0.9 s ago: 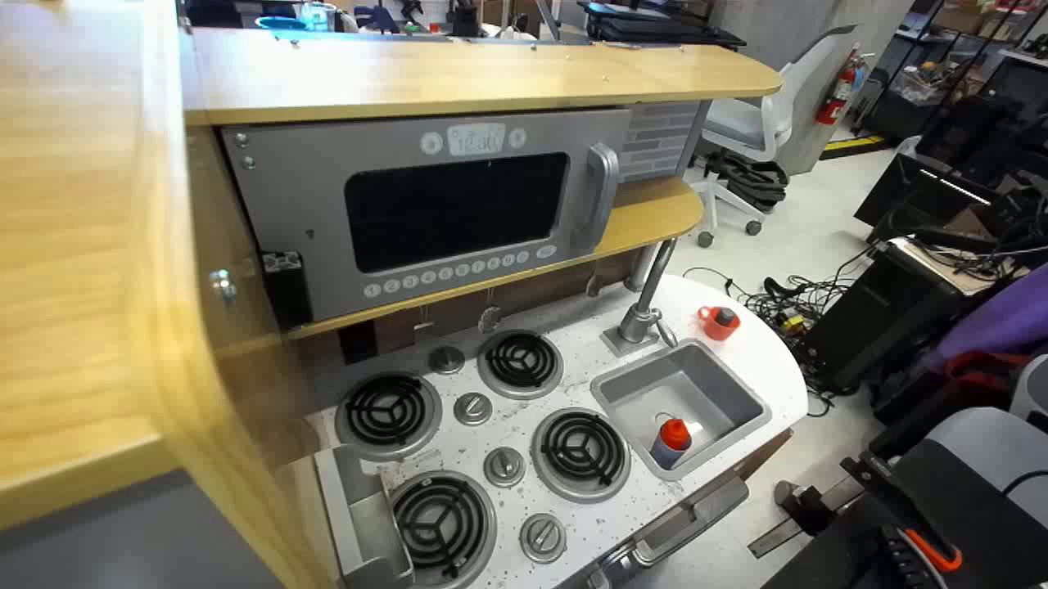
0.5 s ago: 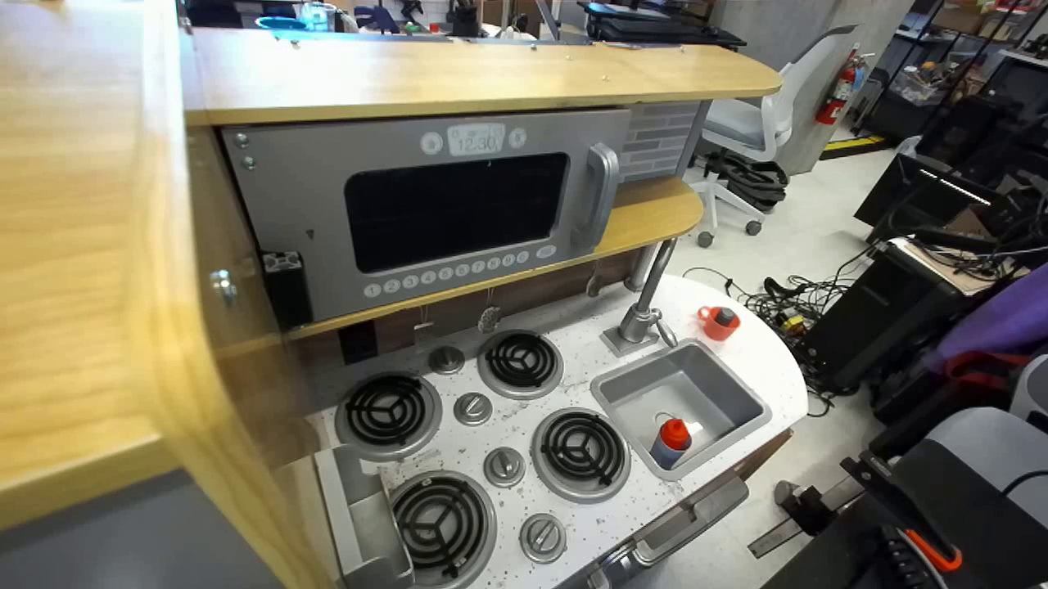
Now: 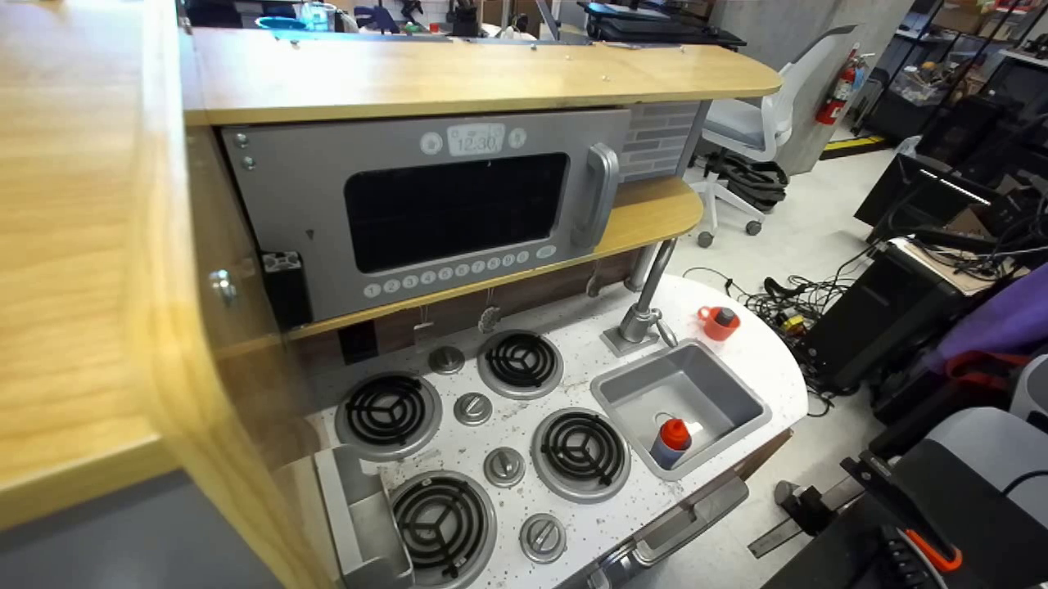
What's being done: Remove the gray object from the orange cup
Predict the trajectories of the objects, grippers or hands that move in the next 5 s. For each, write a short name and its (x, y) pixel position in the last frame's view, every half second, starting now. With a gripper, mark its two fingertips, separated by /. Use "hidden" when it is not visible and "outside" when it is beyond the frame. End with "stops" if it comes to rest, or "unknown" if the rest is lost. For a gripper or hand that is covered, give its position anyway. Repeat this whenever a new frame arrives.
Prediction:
gripper: outside outside outside outside/(981, 216) (941, 269)/(882, 282) (897, 273)/(847, 288) (869, 284)/(824, 298) (814, 286)/(773, 300) (781, 297)/(743, 310) (758, 308)/(722, 321) (744, 309)/(709, 322)

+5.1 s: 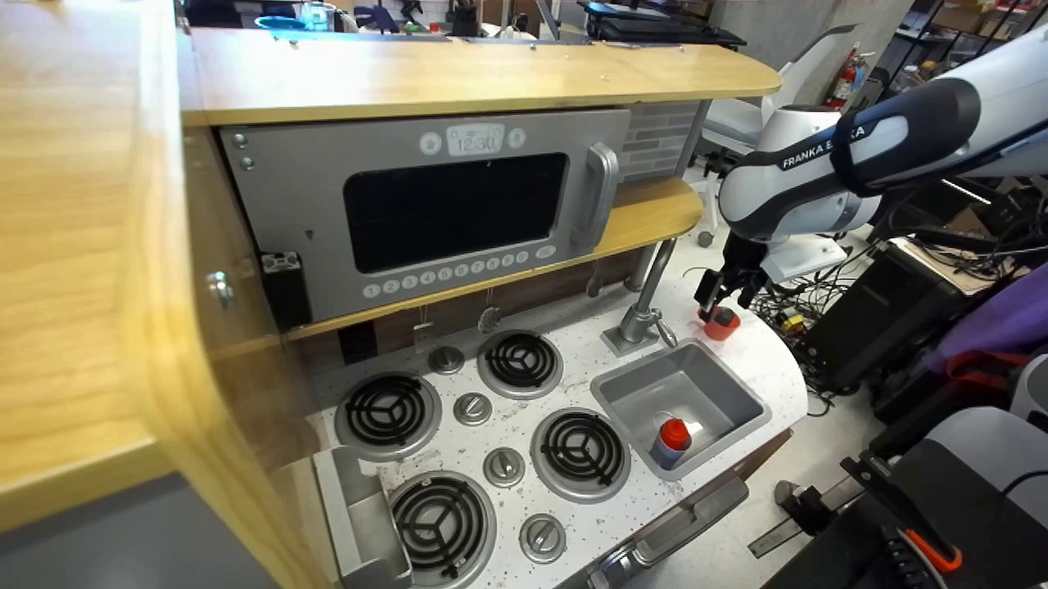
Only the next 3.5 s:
gray block: (724, 319) (724, 319) (722, 318) (733, 323) (755, 313) (786, 330) (790, 359) (784, 371)
gripper: (743, 308)/(707, 321) (735, 309)/(708, 319) (726, 313)/(714, 317) (739, 316)/(727, 320) (759, 301)/(748, 304) (797, 318)/(786, 320) (799, 350)/(788, 353) (793, 361)/(782, 365)

